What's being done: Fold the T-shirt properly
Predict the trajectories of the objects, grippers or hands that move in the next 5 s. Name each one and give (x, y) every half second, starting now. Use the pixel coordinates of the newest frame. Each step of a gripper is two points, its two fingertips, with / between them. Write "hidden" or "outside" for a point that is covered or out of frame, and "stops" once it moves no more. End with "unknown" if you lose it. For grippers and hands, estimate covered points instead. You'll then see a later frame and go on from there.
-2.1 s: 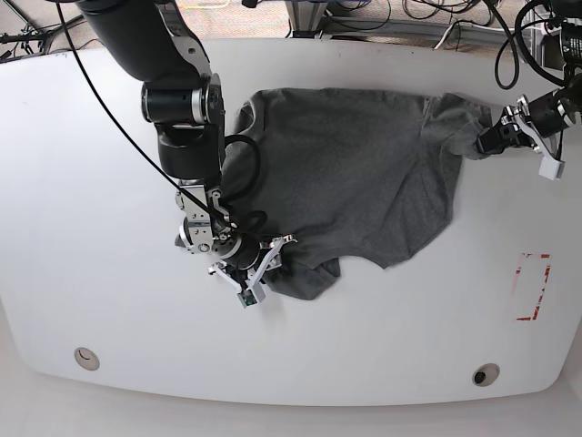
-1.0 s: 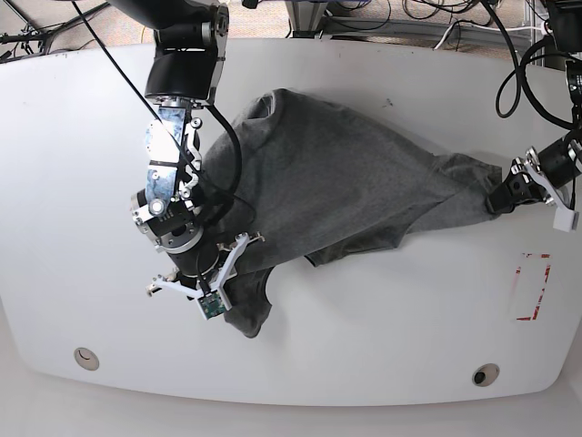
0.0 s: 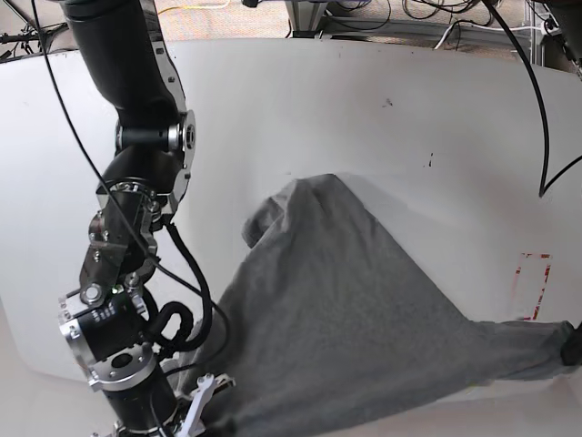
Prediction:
dark grey T-shirt: (341, 333) (336, 326) (332, 319) (321, 288) (322, 243) (317, 222) (315, 218) stops
robot's left gripper: (568, 365)/(566, 364) outside outside (526, 307)/(525, 306) (459, 197)/(458, 196) (448, 140)/(447, 140) (467, 143)/(440, 125) (494, 212)/(470, 209) (496, 253)/(470, 257) (487, 252)/(464, 258) (481, 259)/(458, 268)
robot's right gripper: outside outside outside (159, 346)/(155, 348) (180, 257)/(177, 258) (200, 199)/(196, 201) (207, 192)/(204, 194) (212, 200)/(209, 201) (215, 208)/(212, 209) stops

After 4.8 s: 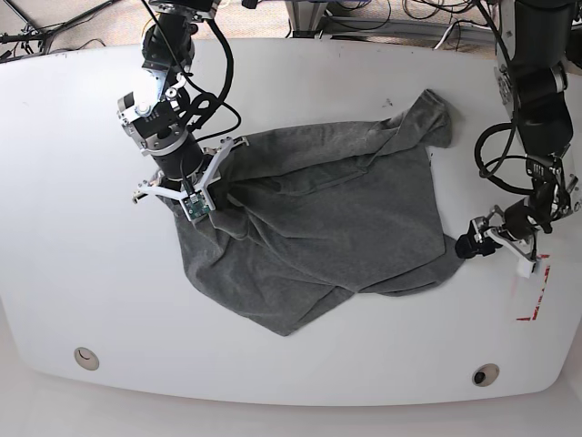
dark grey T-shirt: (315, 217) (315, 217) (315, 217) (315, 217) (315, 217) (315, 217) (315, 217) (315, 217) (318, 218) (326, 221) (331, 232)
robot's left gripper: (488, 253)/(464, 261) (463, 266)/(440, 276) (450, 264)/(441, 268) (467, 265)/(452, 274) (470, 273)/(459, 280) (467, 271)/(467, 272) (473, 269)/(460, 278) (458, 271)/(458, 272) (458, 273)/(458, 273) (488, 290)/(487, 290) (513, 298)/(512, 299)
robot's right gripper: (215, 211)/(211, 213) (215, 211)/(211, 213) (215, 210)/(211, 211) (215, 210)/(211, 211) (215, 210)/(212, 211) (215, 210)/(212, 211) (215, 210)/(211, 211) (215, 210)/(212, 211) (215, 210)/(212, 211) (221, 217)/(218, 219) (201, 245)/(198, 246)

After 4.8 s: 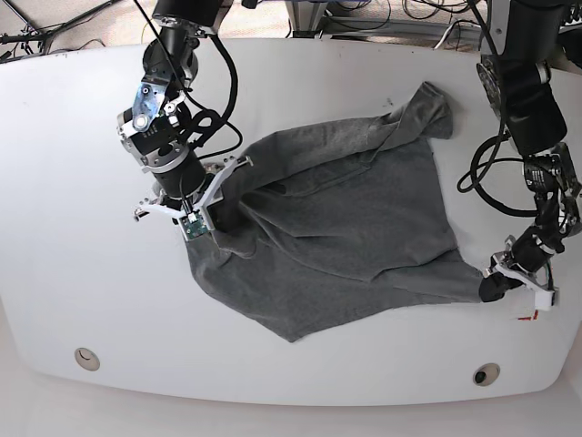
dark grey T-shirt: (331, 222) (331, 246) (331, 270) (332, 292) (335, 307) (339, 321) (344, 314) (360, 230) (380, 182) (378, 164) (378, 154)
robot's left gripper: (489, 301)/(488, 302) (534, 317)/(533, 317) (555, 330)/(554, 330) outside outside outside outside outside outside outside outside
robot's right gripper: (219, 232)/(215, 233) (179, 278)/(176, 279) (147, 335)/(143, 336) (133, 396)/(129, 397) outside outside (126, 363)/(122, 364) (159, 256)/(155, 257) (177, 197)/(174, 198) (183, 157)/(175, 159) (193, 134)/(164, 140)

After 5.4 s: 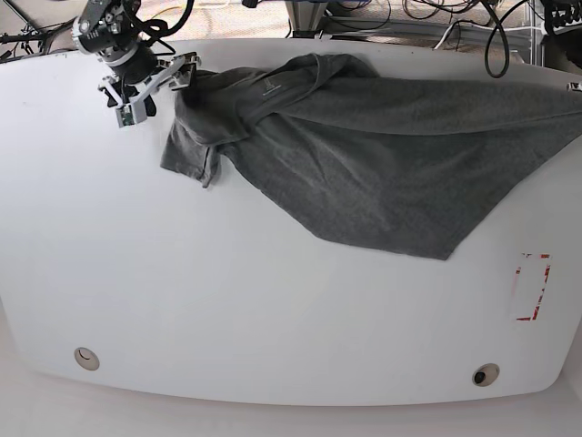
robot's left gripper: outside outside outside outside outside outside outside/(575, 142) outside/(560, 205) (524, 254)/(490, 252) (475, 255)/(444, 255) (451, 258)/(419, 255)
robot's right gripper: (193, 109)/(155, 115) (198, 125)/(163, 130) (198, 128)/(163, 133) (178, 168)/(141, 170) (191, 158)/(156, 158) (212, 160)/(190, 163) (203, 161)/(200, 161) (203, 161)/(201, 161) (204, 163)/(202, 164) stops

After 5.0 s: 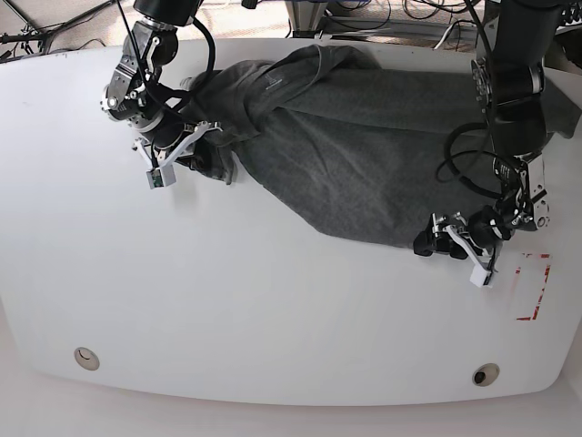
dark grey T-shirt: (378, 140) (379, 140) (380, 140) (380, 141) (377, 154) (373, 201) (375, 275) (358, 355) (349, 417) (333, 410) (318, 353)
robot's left gripper: (451, 258)/(419, 255) (447, 253)/(422, 250) (440, 246)/(416, 240) (422, 238)/(420, 238) (445, 247)/(443, 247) (466, 303)/(464, 302) (506, 367)/(504, 366) outside outside outside (549, 398)/(547, 398)
robot's right gripper: (204, 166)/(202, 167) (204, 168)/(202, 168) (202, 167)/(199, 167) (200, 169)/(198, 169) (181, 204)/(178, 205) (144, 261)/(142, 262) (128, 340)/(125, 341) outside outside outside (67, 395)/(64, 396)

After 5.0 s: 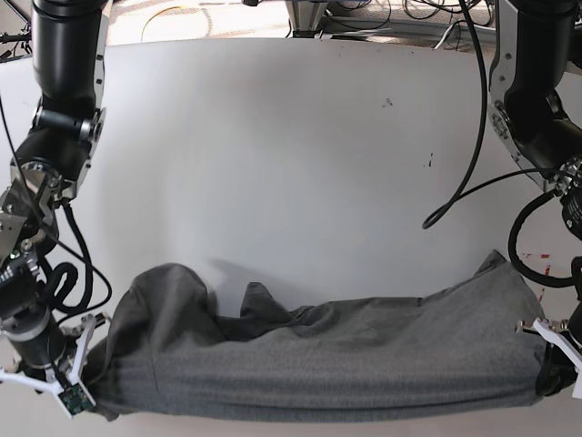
dark grey T-shirt: (318, 353) (329, 280) (341, 224) (352, 197) (363, 182) (380, 174) (386, 169) stops
robot's left gripper: (549, 398)/(547, 398) (526, 269)/(524, 268) (533, 171)/(532, 171) (550, 155)/(549, 154) (559, 141)/(557, 141) (568, 119)/(567, 118) (568, 118)/(567, 117) (580, 125)/(553, 110) outside/(552, 123) outside/(554, 130) outside/(554, 131)
robot's right gripper: (67, 395)/(64, 396) (117, 253)/(114, 254) (153, 168)/(151, 169) (175, 125)/(172, 126) (185, 101)/(183, 103) (184, 84)/(169, 90) (204, 110)/(175, 117) (218, 160)/(177, 166) (221, 229)/(185, 231) (266, 262)/(233, 266) (271, 254)/(239, 260)

